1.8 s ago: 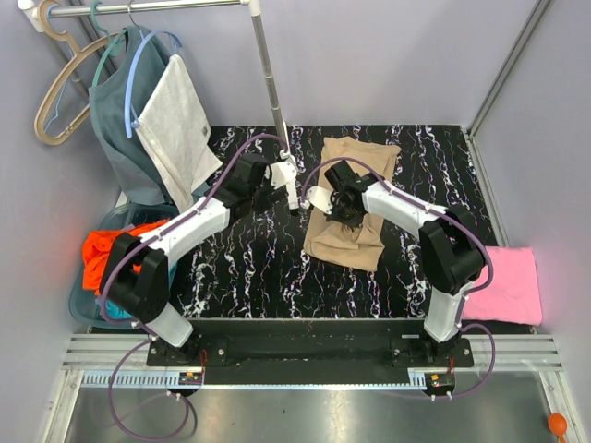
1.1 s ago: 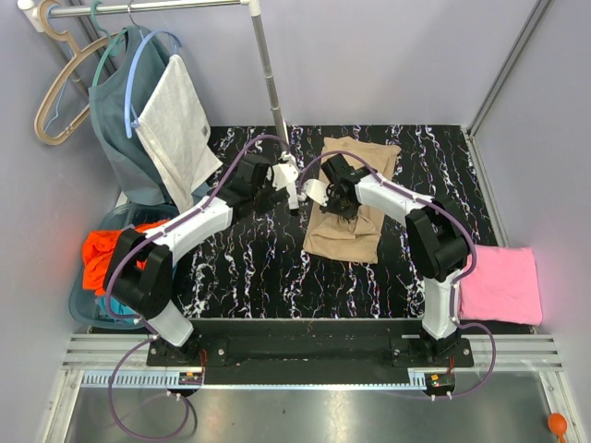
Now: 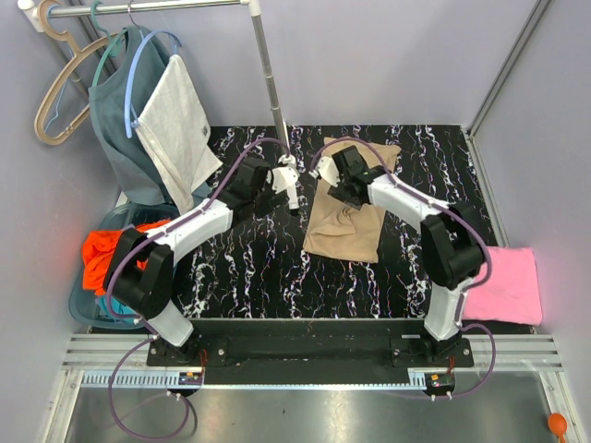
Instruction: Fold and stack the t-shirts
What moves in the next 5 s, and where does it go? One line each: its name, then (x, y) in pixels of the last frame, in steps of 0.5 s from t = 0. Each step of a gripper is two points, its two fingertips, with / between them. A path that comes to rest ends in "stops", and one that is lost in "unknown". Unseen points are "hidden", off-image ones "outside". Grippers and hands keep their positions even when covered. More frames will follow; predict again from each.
robot's left gripper: (246, 175)/(264, 201) (243, 176)/(261, 201) (239, 175)/(257, 200) (238, 177)/(256, 201) (236, 177)/(254, 201) (231, 179)/(250, 203) (227, 180)/(246, 203) (213, 172)/(236, 192) (214, 175)/(237, 194) (261, 202)/(277, 226) (295, 230)/(304, 254)
robot's right gripper: (357, 200)/(366, 183) (344, 234)/(354, 211) (341, 240)/(348, 224) (342, 233)/(343, 231) (335, 211)/(335, 211) (327, 206)/(329, 199) (326, 204)/(331, 190) (319, 195)/(324, 181) (326, 197)/(335, 177) (361, 231)/(377, 204) (373, 265)/(386, 239)

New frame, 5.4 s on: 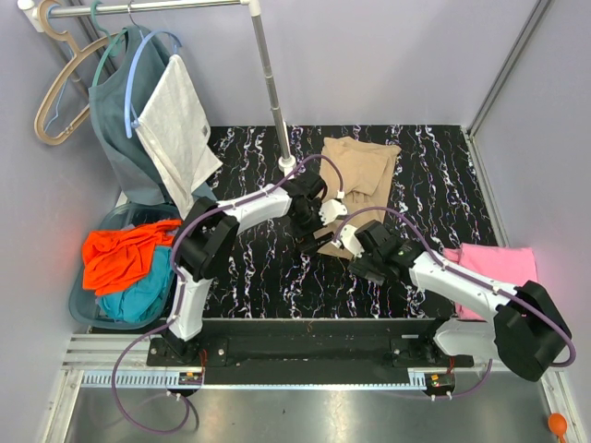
tan t-shirt: (351, 197) (351, 197) (351, 197) (351, 198) (351, 209) (351, 223) (353, 221) (352, 217) (347, 217) stops
robot's left gripper: (305, 232)/(313, 255) (308, 234)/(312, 245) (312, 241)/(313, 242) (312, 241)/(312, 242) (307, 252)/(307, 253) (300, 270)/(300, 271) (303, 242)/(303, 243) (315, 208)/(315, 210) (318, 196)/(318, 197) (310, 207)/(310, 208) (297, 221)/(297, 222)
robot's right gripper: (375, 270)/(388, 244) (372, 269)/(384, 244) (366, 270)/(376, 247) (365, 258)/(367, 252) (366, 269)/(366, 269) (357, 280)/(357, 280) (359, 264)/(359, 264) (371, 244)/(371, 244) (374, 229)/(374, 229) (371, 233)/(371, 233) (358, 252)/(358, 252)

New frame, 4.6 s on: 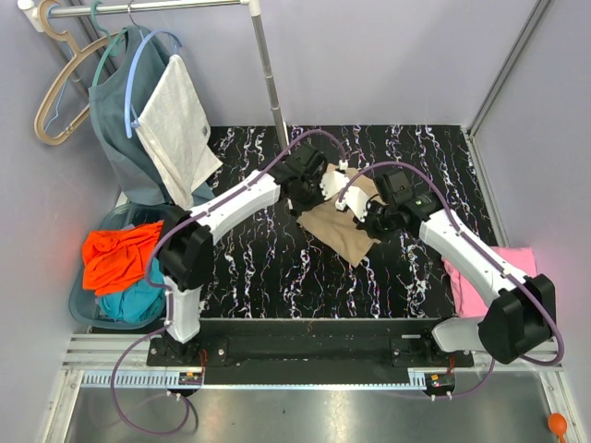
tan t-shirt: (345, 214) (348, 214) (348, 214) (346, 214) (344, 213) (346, 208) (349, 202) stops
robot's left gripper: (309, 207)/(309, 209) (297, 222)/(297, 223) (295, 224)/(296, 225) (305, 212)/(305, 213) (316, 197)/(316, 198) (322, 187)/(322, 188) (319, 157)/(328, 178) (316, 149)/(329, 174) (310, 162)/(324, 187) (317, 159)/(330, 186) (318, 166)/(330, 192)
robot's right gripper: (370, 234)/(370, 234) (357, 254)/(357, 254) (356, 255)/(356, 255) (364, 236)/(364, 236) (374, 222)/(374, 222) (380, 209)/(380, 209) (385, 206)/(386, 204) (388, 199)/(395, 190) (397, 195)/(411, 181) (397, 192)/(424, 177) (388, 202)/(415, 196)

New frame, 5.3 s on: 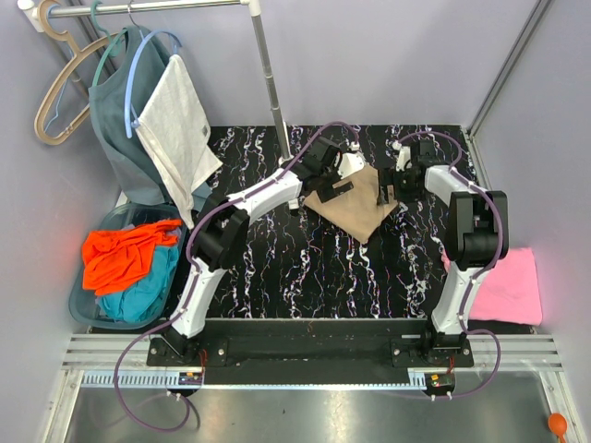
tan t-shirt: (353, 199) (351, 198) (349, 197) (352, 201) (383, 220) (425, 237) (456, 253) (478, 267) (482, 266) (486, 265) (490, 264)
robot's left gripper: (318, 165)/(330, 191) (316, 171)/(328, 197) (317, 171)/(329, 196) (314, 174)/(326, 199) (299, 164)/(313, 192) (291, 176)/(304, 203) (286, 174)/(299, 203) stops
robot's right gripper: (378, 203)/(403, 201) (374, 201)/(397, 201) (373, 200)/(386, 200) (377, 208)/(377, 208) (416, 222)/(416, 222) (449, 228)/(449, 228) (484, 233)/(484, 233) (515, 260)/(515, 260) (518, 251)/(518, 251) (538, 250)/(538, 250) (529, 256)/(545, 240)

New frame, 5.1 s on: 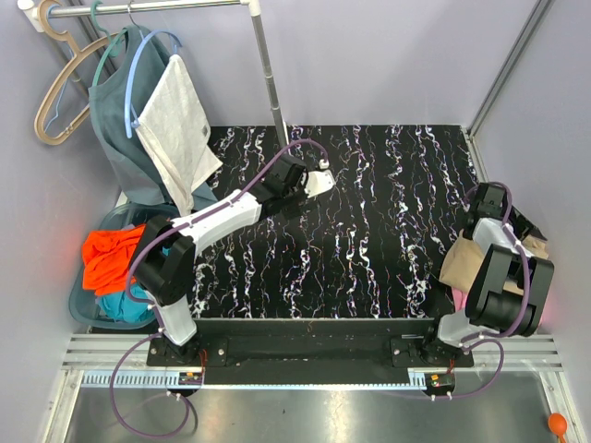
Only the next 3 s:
robot's left gripper: (283, 177)/(295, 205) (275, 179)/(291, 206) (249, 176)/(275, 193) (221, 165)/(252, 171) (213, 156)/(246, 161) (212, 165)/(245, 171) (213, 165)/(245, 171)
robot's right gripper: (528, 254)/(545, 238) (478, 221)/(503, 213) (412, 187)/(440, 180) (356, 175)/(382, 166) (348, 173)/(373, 164) stops

